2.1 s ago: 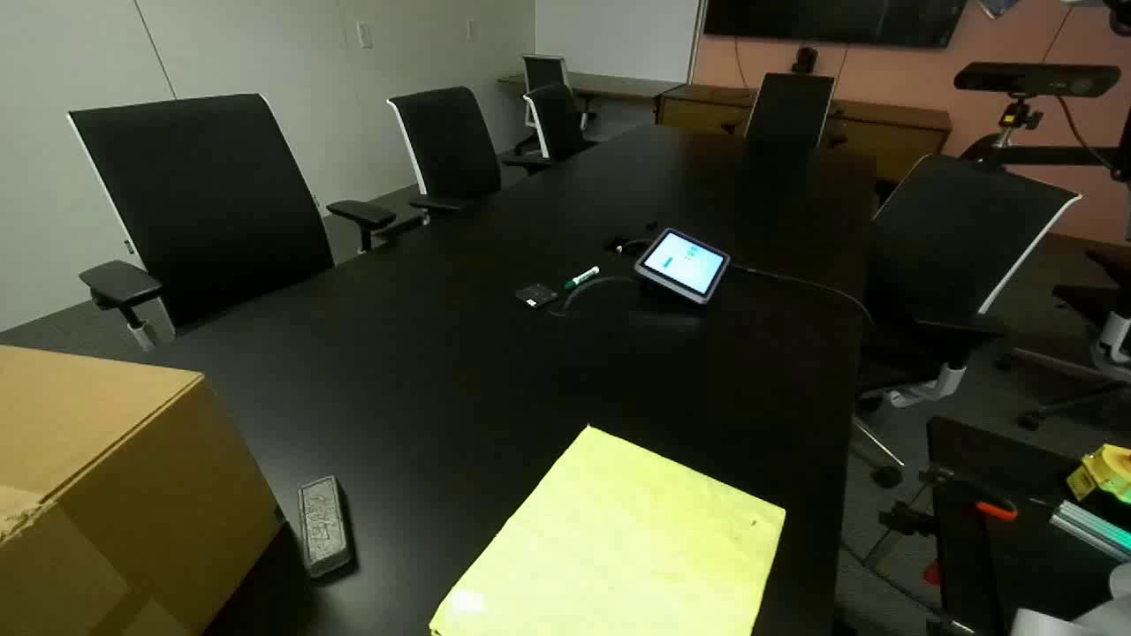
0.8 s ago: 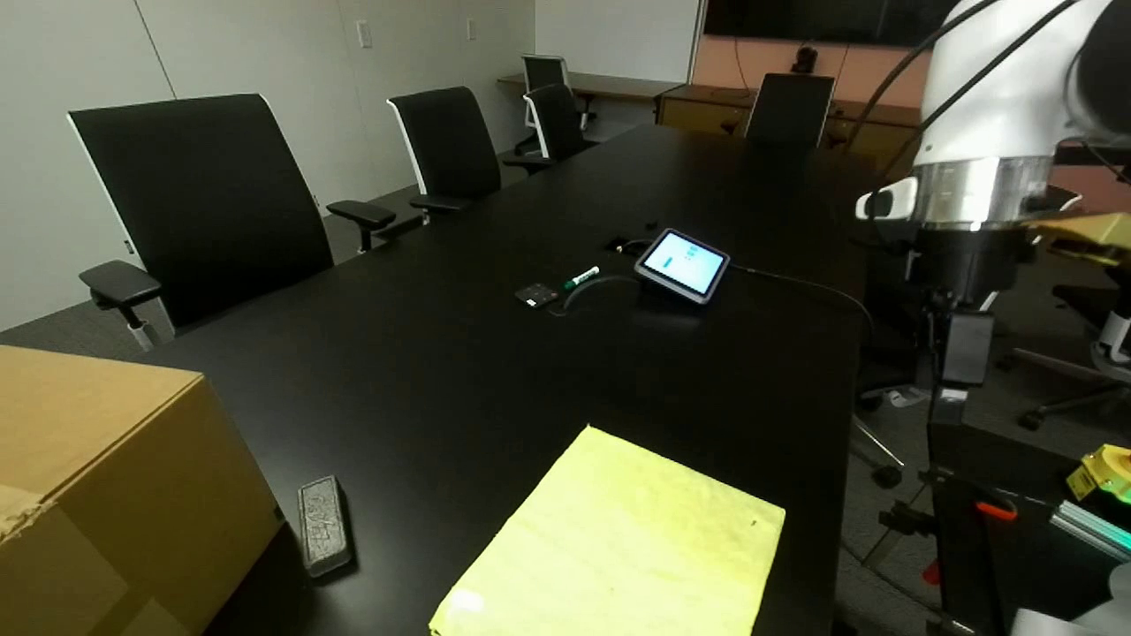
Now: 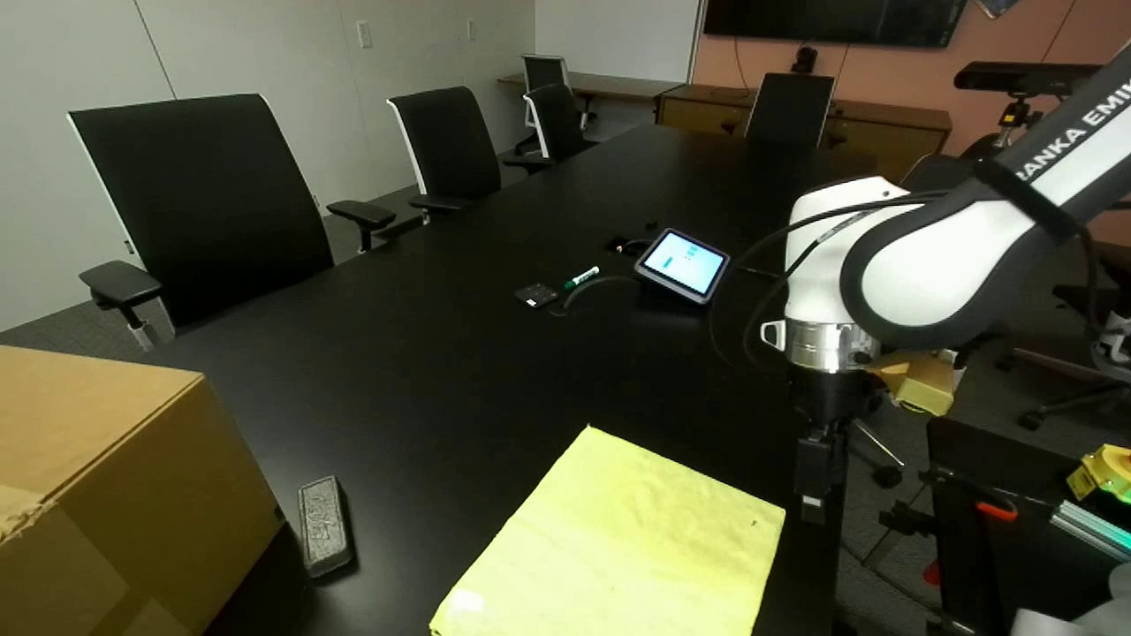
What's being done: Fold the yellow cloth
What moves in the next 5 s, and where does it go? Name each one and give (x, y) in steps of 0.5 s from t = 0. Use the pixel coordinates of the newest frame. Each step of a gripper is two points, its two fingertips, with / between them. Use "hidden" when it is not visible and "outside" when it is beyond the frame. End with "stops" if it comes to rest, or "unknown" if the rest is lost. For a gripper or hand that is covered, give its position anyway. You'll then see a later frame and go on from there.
gripper: (831, 480)/(817, 519) (812, 500)/(791, 540) (796, 493)/(772, 534) (781, 493)/(757, 534) (774, 507)/(750, 548) (774, 506)/(750, 545) (774, 502)/(751, 541) (778, 500)/(753, 536) (782, 500)/(757, 532) (768, 514)/(754, 536) (753, 520)/(747, 532)

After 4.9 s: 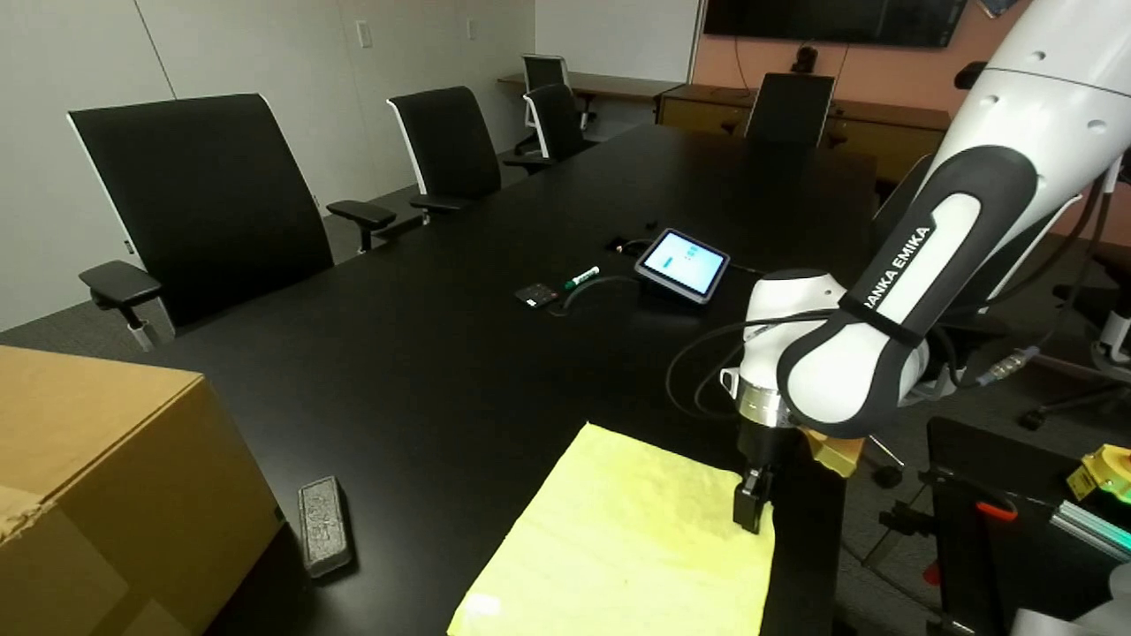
yellow cloth: (629, 558) (626, 557) (626, 555) (623, 553) (610, 551) (596, 551) (586, 550) stops
gripper: (756, 521)/(750, 535) (743, 512)/(740, 518) (737, 503)/(736, 505) (720, 497)/(720, 499) (688, 470)/(688, 472) (654, 454)/(653, 456) (621, 428)/(619, 429) (608, 428)/(602, 434) (605, 409)/(582, 428) (614, 440)/(600, 471) (663, 502)/(675, 551)

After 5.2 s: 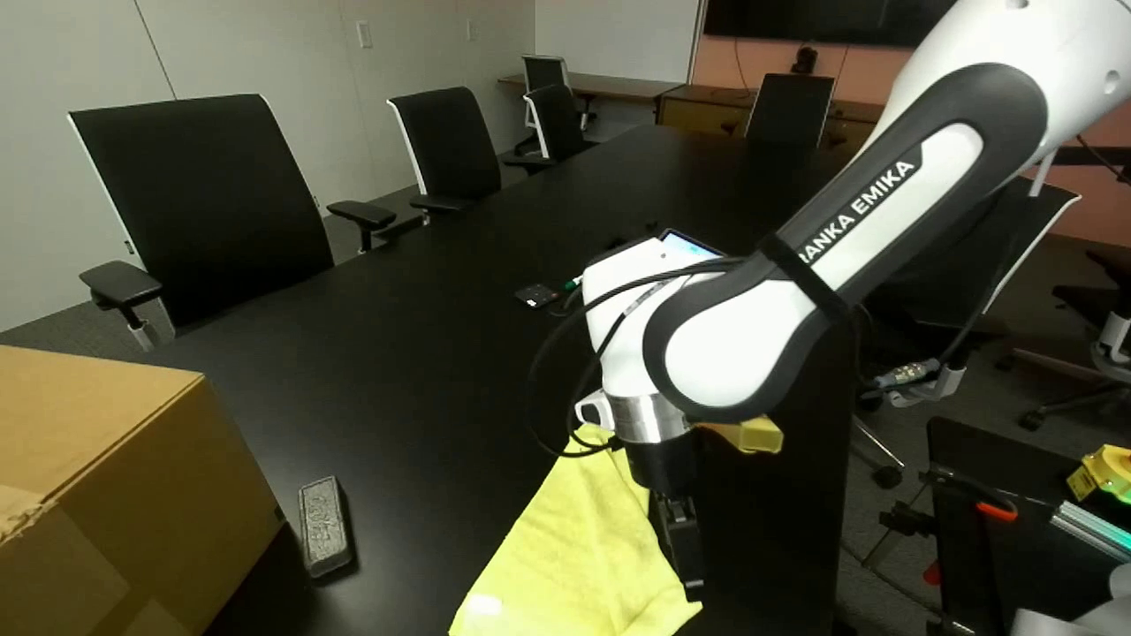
gripper: (681, 538)/(697, 595) (702, 613)/outside outside outside outside (714, 578)/outside (695, 547)/(699, 610) (680, 545)/(685, 610) (679, 552)/(688, 617) (681, 562)/(692, 629) (682, 574)/outside

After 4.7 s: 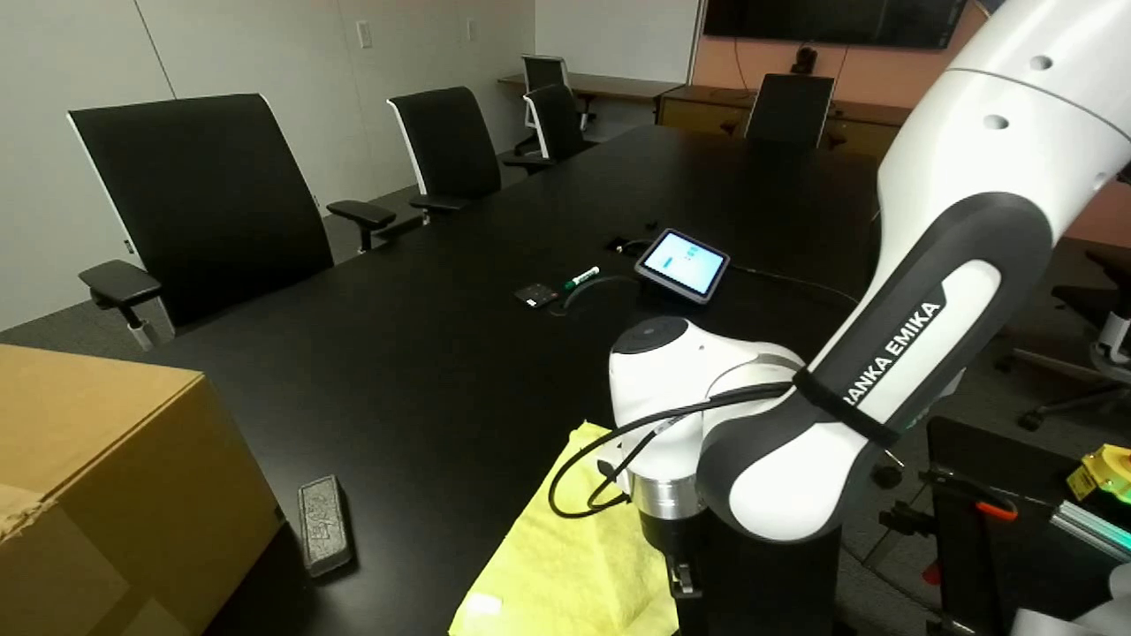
yellow cloth: (581, 555) (581, 555) (581, 555) (581, 555) (581, 555) (581, 555) (581, 554) (575, 552) (566, 549) (553, 547) (542, 546)
gripper: (681, 569)/outside (682, 574)/outside (677, 573)/outside (678, 588)/outside (681, 600)/outside (684, 621)/outside (689, 615)/(690, 618) (658, 565)/(659, 568) (601, 537)/(602, 540) (542, 554)/(543, 556) (487, 567)/(489, 569)

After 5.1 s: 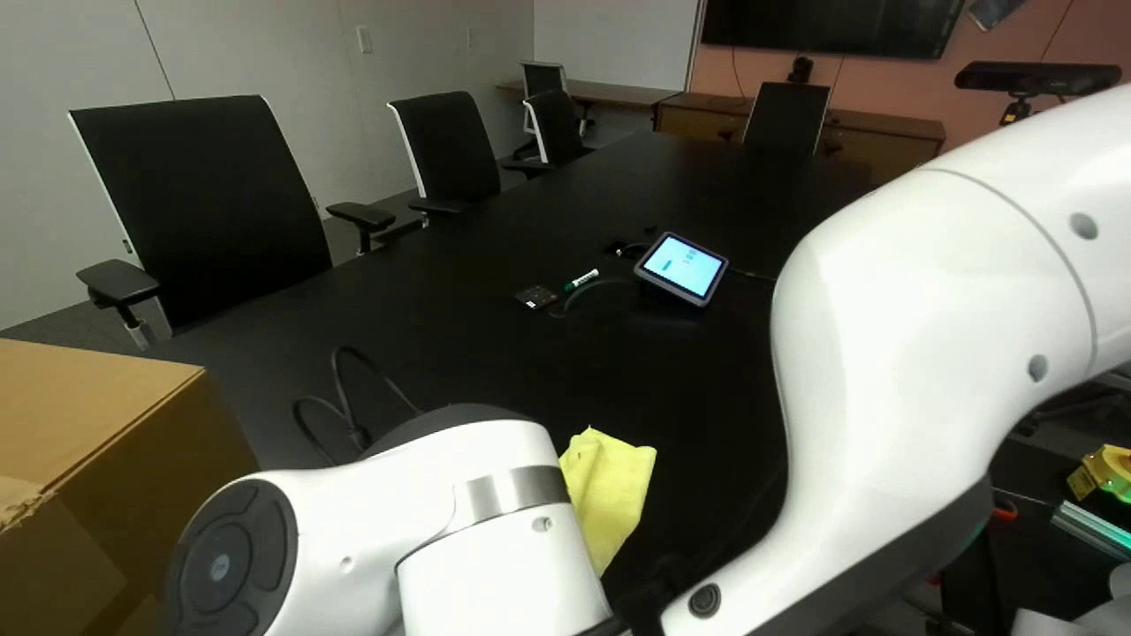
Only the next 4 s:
gripper: (480, 570)/(482, 572) (477, 551)/(479, 553) (476, 513)/(494, 541) (487, 437)/(513, 491) (543, 389)/(554, 433) (591, 368)/(589, 407) (647, 350)/(640, 387) (721, 355)/(719, 394) (800, 362)/(807, 405)

